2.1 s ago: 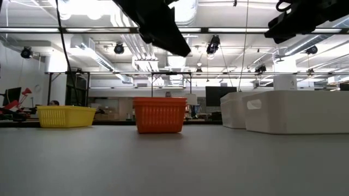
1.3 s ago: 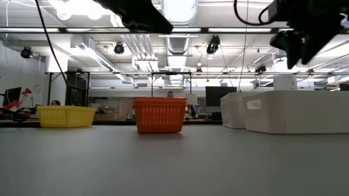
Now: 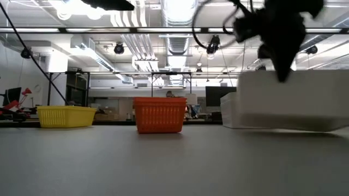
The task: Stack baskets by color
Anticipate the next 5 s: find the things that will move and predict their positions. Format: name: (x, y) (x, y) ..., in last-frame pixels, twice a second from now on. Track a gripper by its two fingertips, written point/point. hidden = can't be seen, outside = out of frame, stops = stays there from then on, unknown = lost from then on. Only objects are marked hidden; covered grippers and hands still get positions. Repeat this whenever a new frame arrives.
white plastic bin: (300, 100) (260, 58) (233, 54) (237, 66) (242, 78) (244, 88) (245, 96) stops
robot's left gripper: (128, 5)/(131, 6) (122, 5)/(126, 7) (122, 5)/(125, 7) (121, 6)/(125, 7) (121, 8)/(125, 9) (121, 7)/(124, 9) (121, 7)/(124, 9) (121, 7)/(124, 8) (121, 6)/(124, 8) (121, 6)/(124, 7) (121, 2)/(125, 3)
robot's right gripper: (286, 68)/(286, 68) (234, 34)/(234, 34) (210, 46)/(210, 46) (218, 70)/(218, 70) (219, 81)/(219, 81) (220, 81)/(221, 81) (216, 73)/(222, 74) (230, 72)/(230, 72) (219, 91)/(219, 91) (224, 68)/(225, 68) (231, 71)/(230, 71)

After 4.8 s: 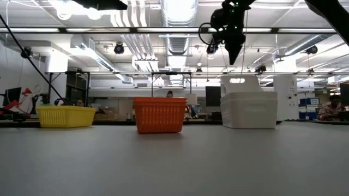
white plastic bin: (245, 96) (245, 96) (245, 96) (247, 91) (249, 92) (248, 99) (242, 98) (234, 99) stops
nested pair of white plastic bins: (249, 110) (249, 110) (249, 110) (249, 110) (249, 110) (249, 110) (242, 110) (234, 110) stops
robot's left gripper: (121, 4)/(125, 5) (121, 2)/(125, 3) outside outside outside outside (128, 7)/(132, 5) (147, 6)/(152, 3) outside stops
robot's right gripper: (231, 67)/(230, 67) (233, 78)/(232, 79) (232, 84)/(232, 84) (230, 77)/(230, 77) (233, 83)/(233, 83) (231, 95)/(231, 95) (222, 81)/(222, 82) (222, 89)/(222, 90) (226, 93)/(226, 95) (227, 92)/(230, 95) (230, 93)/(233, 95)

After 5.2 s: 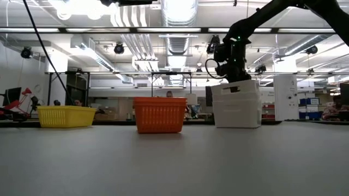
white plastic bin: (235, 99) (234, 100) (234, 100) (234, 99) (232, 99) (234, 98) (228, 99) (226, 100) (226, 99) (228, 98) (230, 97)
nested pair of white plastic bins: (237, 109) (236, 109) (236, 108) (237, 108) (234, 109) (236, 108) (229, 109) (227, 109) (228, 109) (230, 109) (231, 109)
robot's left gripper: outside outside outside outside outside outside outside (210, 64)/(210, 64) (207, 87)/(207, 87) (205, 90)/(205, 90) (206, 83)/(206, 83)
robot's right gripper: (232, 96)/(236, 97) (230, 96)/(235, 98) (237, 97)/(240, 98) (234, 98)/(240, 97) (234, 93)/(243, 92) (237, 87)/(245, 87) (230, 88)/(239, 90) (230, 88)/(238, 90) (231, 89)/(239, 91) (246, 91)/(253, 90) (236, 82)/(244, 83)

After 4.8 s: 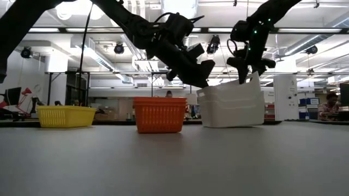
white plastic bin: (230, 96) (230, 99) (231, 102) stops
yellow plastic basket: hidden hidden hidden hidden hidden hidden hidden hidden hidden (55, 67) (83, 76)
robot's left gripper: (205, 87)/(205, 87) (206, 78)/(206, 78) (200, 40)/(200, 40) (175, 5)/(175, 5) (129, 40)/(129, 40) outside outside outside outside (97, 50)/(97, 50) (89, 73)/(89, 73)
robot's right gripper: (239, 85)/(247, 86) (235, 76)/(242, 78) (240, 88)/(241, 88) (235, 41)/(235, 41) (239, 14)/(239, 14) (239, 11)/(239, 11) stops

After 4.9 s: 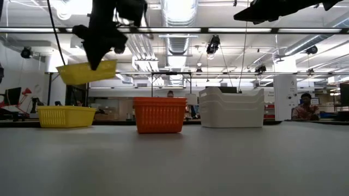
yellow plastic basket: (87, 72) (67, 92) (71, 98) (69, 105) (69, 110) (70, 113) stops
robot's left gripper: (93, 70)/(93, 70) (77, 90)/(77, 90) (83, 96)/(83, 96) (79, 95)/(83, 97) (85, 91)/(92, 93) (136, 85)/(136, 85) (112, 58)/(112, 58) (90, 64)/(90, 64) (85, 51)/(85, 51) (86, 57)/(86, 57) (87, 64)/(87, 64)
robot's right gripper: (238, 11)/(238, 11) (239, 14)/(239, 14) (239, 14)/(239, 14) (239, 14)/(239, 14) (239, 14)/(239, 14) (241, 22)/(241, 22) (254, 2)/(254, 2) (278, 17)/(278, 17) (281, 31)/(281, 32) (273, 51)/(273, 51) (274, 51)/(273, 51)

